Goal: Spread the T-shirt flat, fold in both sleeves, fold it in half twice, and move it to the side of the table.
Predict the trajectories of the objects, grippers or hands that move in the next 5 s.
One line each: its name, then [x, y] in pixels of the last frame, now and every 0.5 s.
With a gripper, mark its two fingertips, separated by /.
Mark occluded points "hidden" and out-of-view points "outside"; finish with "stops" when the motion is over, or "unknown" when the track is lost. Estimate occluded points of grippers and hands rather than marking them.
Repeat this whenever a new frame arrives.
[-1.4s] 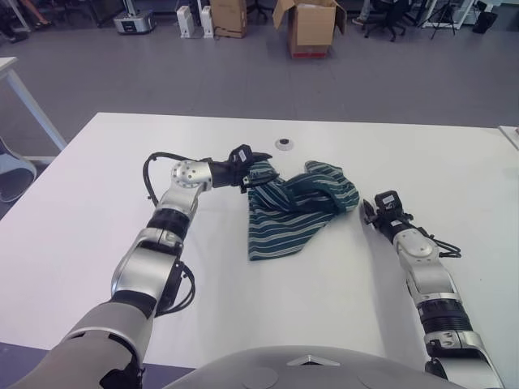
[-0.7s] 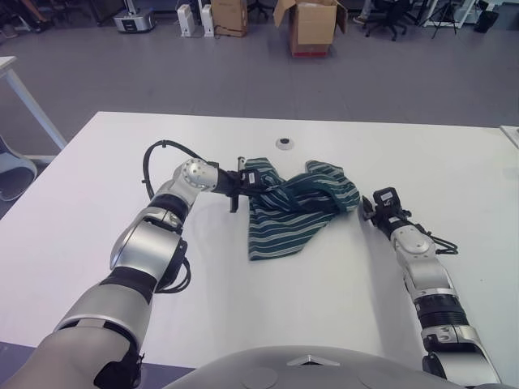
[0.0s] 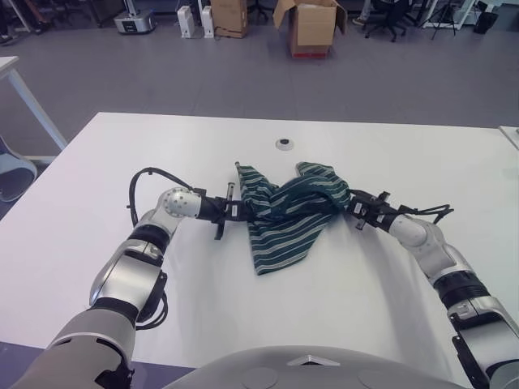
green striped T-shirt: [290, 211] [290, 211] [290, 211] [290, 212] [289, 212] [290, 170] [288, 84] [288, 76] [290, 189] [281, 282] [281, 283]
left gripper: [264, 212]/[263, 216] [256, 180]/[255, 183] [248, 147]/[248, 151] [245, 139]/[245, 143] [244, 142]/[244, 145] [225, 89]/[226, 93] outside [199, 2]/[199, 6] [217, 196]/[215, 199] [180, 366]/[171, 381] [248, 263]/[246, 275]
right gripper: [339, 192]/[335, 203] [343, 198]/[340, 206] [346, 204]/[346, 209] [342, 196]/[342, 205] [338, 205]/[338, 209] [355, 109]/[355, 113] [387, 17]/[386, 21] [381, 2]/[381, 6] [375, 208]/[376, 212] [369, 314]/[372, 328] [333, 233]/[330, 240]

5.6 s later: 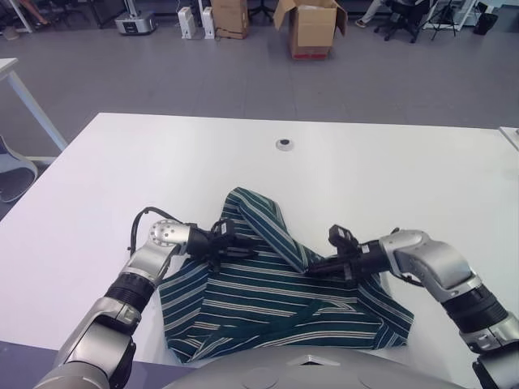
green striped T-shirt: [276, 290] [273, 285] [273, 285] [273, 285] [273, 285] [273, 285] [273, 285] [274, 284] [284, 258] [284, 258] [285, 196]
left gripper: [259, 242]/[258, 254] [255, 241]/[255, 254] [258, 241]/[257, 254] [261, 241]/[259, 254] [263, 241]/[260, 253] [263, 241]/[260, 253] [263, 241]/[260, 253] [263, 241]/[260, 253] [262, 219]/[264, 229] [232, 255]/[234, 276] [235, 197]/[241, 210]
right gripper: [307, 268]/[305, 273] [315, 214]/[313, 219] [297, 229]/[297, 234] [297, 234]/[296, 238] [298, 238]/[298, 242] [298, 229]/[296, 240] [315, 237]/[313, 249] [308, 225]/[308, 229] [330, 162]/[328, 165] [331, 245]/[332, 254] [327, 214]/[327, 218]

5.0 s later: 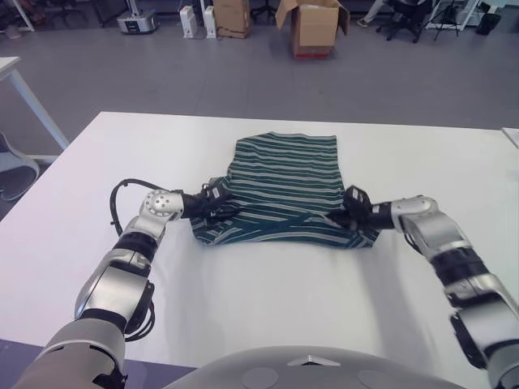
green striped T-shirt: [285, 196] [288, 231] [289, 245] [293, 252] [293, 252] [297, 252] [302, 251] [305, 249] [308, 247] stops
left gripper: [235, 197]/[241, 210] [235, 218]/[238, 234] [226, 232]/[229, 248] [174, 210]/[185, 218] [185, 225]/[190, 229] [218, 239]/[220, 243] [253, 245]/[254, 249] [244, 227]/[246, 230] [236, 208]/[239, 212] [228, 196]/[232, 201] [224, 210]/[227, 219]
right gripper: [327, 214]/[327, 218] [336, 261]/[338, 270] [348, 281]/[349, 291] [342, 234]/[340, 240] [346, 219]/[343, 224] [348, 216]/[344, 221] [351, 222]/[348, 227] [370, 233]/[367, 237] [389, 243]/[387, 247] [403, 251]/[401, 255] [397, 243]/[393, 255]

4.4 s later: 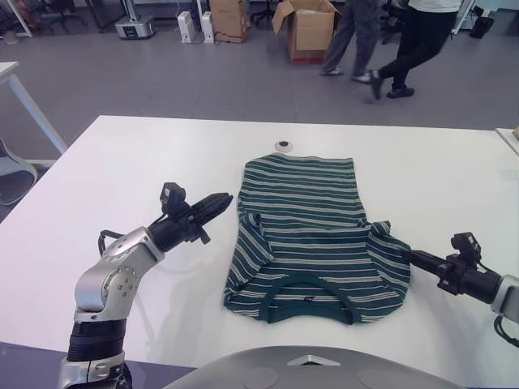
green striped T-shirt: [310, 246] [307, 244] [304, 243] [302, 242] [301, 242] [285, 261] [285, 239] [287, 212] [278, 203] [273, 203] [272, 204]
left gripper: [229, 194]/[233, 197] [225, 207]/[228, 215] [221, 221]/[224, 233] [224, 237]/[227, 249] [240, 256]/[240, 263] [221, 313]/[219, 317] [225, 246]/[224, 250] [240, 180]/[241, 183] [230, 178]/[231, 182] [222, 179]/[223, 184] [239, 200]/[238, 212]
right gripper: [404, 252]/[402, 255] [398, 245]/[394, 255] [392, 238]/[387, 254] [379, 246]/[375, 263] [357, 278]/[356, 286] [352, 321]/[354, 326] [344, 240]/[344, 244] [325, 179]/[326, 182] [324, 160]/[324, 165] [303, 218]/[299, 228] [312, 217]/[309, 228]

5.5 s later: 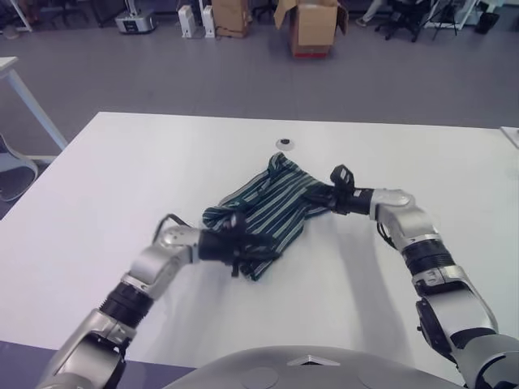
green striped T-shirt: [269, 213] [266, 214] [273, 229] [261, 220] [258, 217] [266, 223] [272, 227] [271, 245] [265, 230] [258, 206] [250, 193]
left gripper: [276, 240]/[280, 255] [234, 192]/[234, 208] [257, 236]/[257, 251] [210, 199]/[216, 222] [219, 212]/[213, 231] [254, 248]/[246, 258] [263, 246]/[256, 255] [244, 269]/[241, 281] [242, 233]/[241, 242] [233, 185]/[233, 190] [236, 166]/[239, 173]
right gripper: [306, 188]/[302, 196] [272, 235]/[267, 246] [304, 217]/[300, 227] [324, 228]/[318, 251] [307, 227]/[303, 254] [290, 238]/[293, 255] [299, 252]/[297, 264] [302, 272]/[297, 281] [291, 231]/[289, 238] [288, 181]/[289, 186] [301, 152]/[302, 155]

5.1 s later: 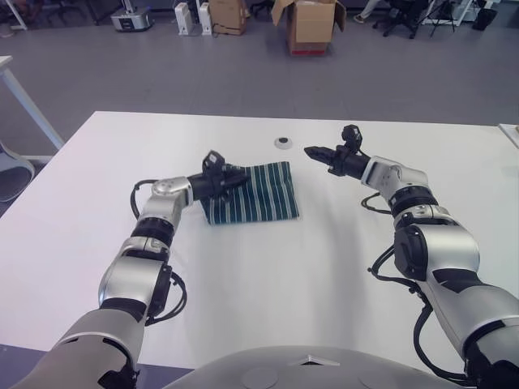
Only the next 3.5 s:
green striped T-shirt: [250, 194] [157, 186] [128, 194] stops
left gripper: [247, 170]/[249, 177] [148, 168]/[157, 175] [183, 139]/[191, 135] [209, 168]/[218, 166] [229, 176]/[238, 175] [233, 173]/[242, 172] [230, 179]/[239, 177] [222, 186]/[231, 185]
right gripper: [304, 148]/[306, 152] [332, 147]/[332, 151] [380, 165]/[367, 162] [378, 174]/[365, 172] [383, 184]/[369, 181] [396, 189]/[381, 186] [407, 189]/[392, 186] [408, 182]/[392, 180]

